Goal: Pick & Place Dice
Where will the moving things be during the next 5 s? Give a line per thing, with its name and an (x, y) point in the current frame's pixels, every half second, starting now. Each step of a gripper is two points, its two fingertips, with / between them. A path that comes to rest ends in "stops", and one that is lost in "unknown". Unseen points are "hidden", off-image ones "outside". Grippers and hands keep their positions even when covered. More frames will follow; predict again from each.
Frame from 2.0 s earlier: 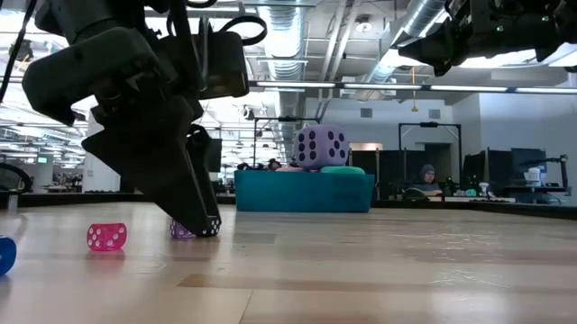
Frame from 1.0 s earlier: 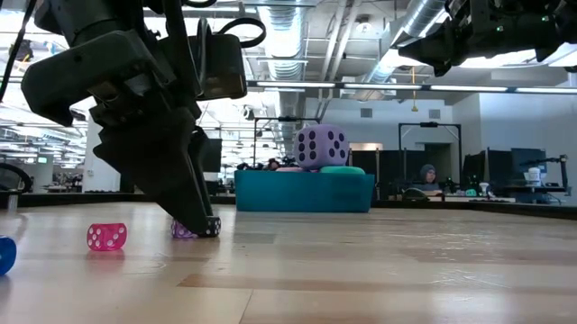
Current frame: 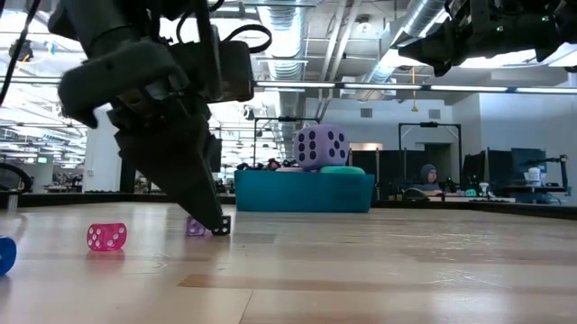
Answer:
small black die: (220, 225) (252, 199) (276, 154) (280, 110) (265, 125) (256, 139) (256, 152) (255, 167) hidden hidden hidden
small purple die: (197, 226) (207, 226) (213, 226) stops
robot's left gripper: (221, 225)/(220, 226) (248, 193)/(248, 192) (274, 163)/(276, 162) (281, 101)/(283, 99) (266, 123)/(269, 122) (251, 146)/(254, 145) (255, 148)/(258, 147) (252, 170)/(256, 169) (250, 169)/(259, 168) (270, 152)/(277, 150) (288, 124)/(293, 122)

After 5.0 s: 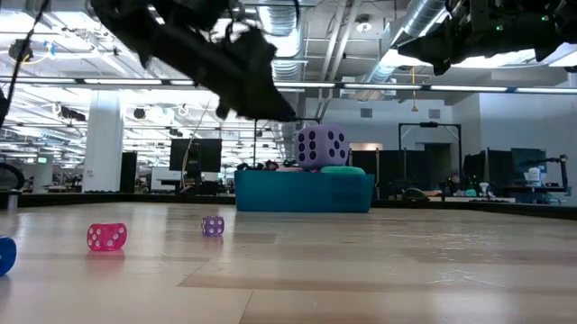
robot's left gripper: (289, 119)/(295, 116) (289, 60)/(292, 51) (282, 38)/(284, 31) (273, 103)/(273, 103) (255, 157)/(255, 157) (232, 183)/(232, 183) (242, 172)/(248, 169) (235, 178)/(257, 161) (227, 189)/(249, 181) (224, 212)/(244, 208) (208, 236)/(227, 235)

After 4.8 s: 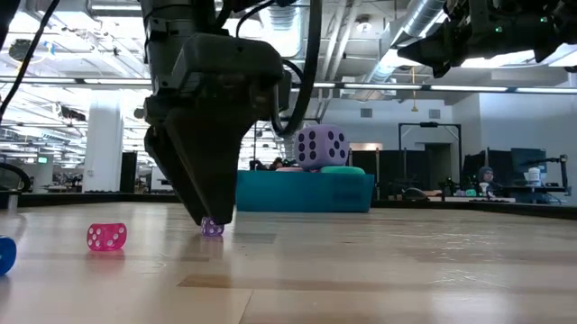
small purple die: (213, 226) (210, 225) (207, 224) (206, 222) (209, 212) (239, 139) (270, 78) (273, 98) (270, 127) (263, 143) hidden
robot's left gripper: (206, 225)/(224, 224) (206, 238)/(226, 237) (206, 235)/(211, 234) (209, 229)/(213, 228) (210, 228)/(213, 227) (249, 130)/(253, 127) (272, 79)/(276, 77) (277, 92)/(281, 91) (262, 138)/(266, 137) (262, 147)/(266, 146) (260, 148)/(269, 145)

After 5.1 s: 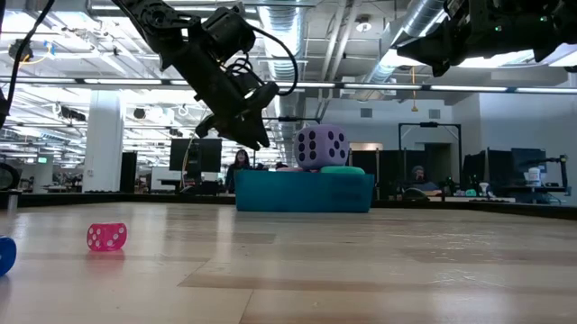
robot's left gripper: (261, 148)/(269, 145) (275, 141)/(275, 141) (261, 123)/(261, 123) (212, 111)/(212, 111) (185, 131)/(185, 131) (97, 159)/(97, 159) (132, 176)/(132, 176) (65, 199)/(65, 199) (86, 197)/(87, 197) (66, 221)/(94, 212) (84, 221)/(129, 209)

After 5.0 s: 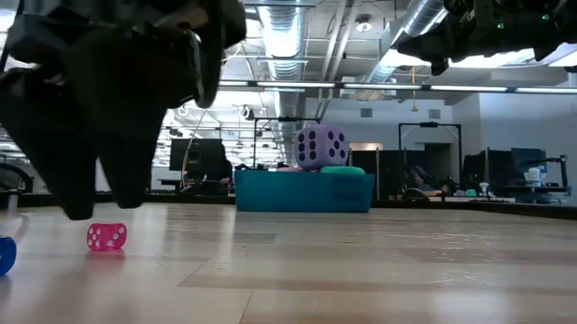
small pink die: (106, 237) (106, 237) (106, 237) (106, 237) (106, 237) (105, 237) (120, 223) (203, 154) (255, 119) (259, 136) (261, 149)
robot's left gripper: (84, 221)/(129, 209) (89, 220)/(127, 210) (83, 240)/(122, 230) (83, 240)/(119, 231) (78, 254)/(112, 247) (90, 253)/(101, 250) (93, 243)/(103, 241) (208, 156)/(215, 152) (270, 103)/(274, 101) (276, 119)/(280, 118) (259, 155)/(263, 154)

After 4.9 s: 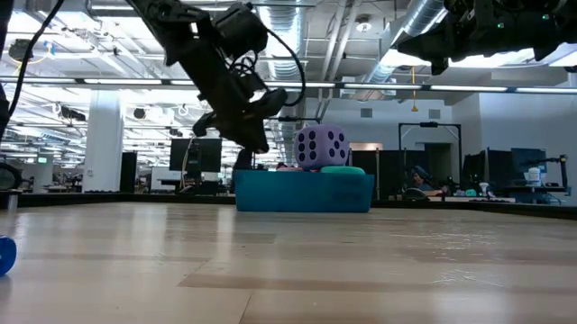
robot's left gripper: (263, 151)/(267, 150) (256, 156)/(265, 154) (260, 153)/(269, 151) (271, 88)/(275, 84) (263, 38)/(263, 38) (289, 43)/(289, 43) (309, 24)/(309, 23) (294, 5)/(294, 5) outside outside (195, 99)/(195, 99)

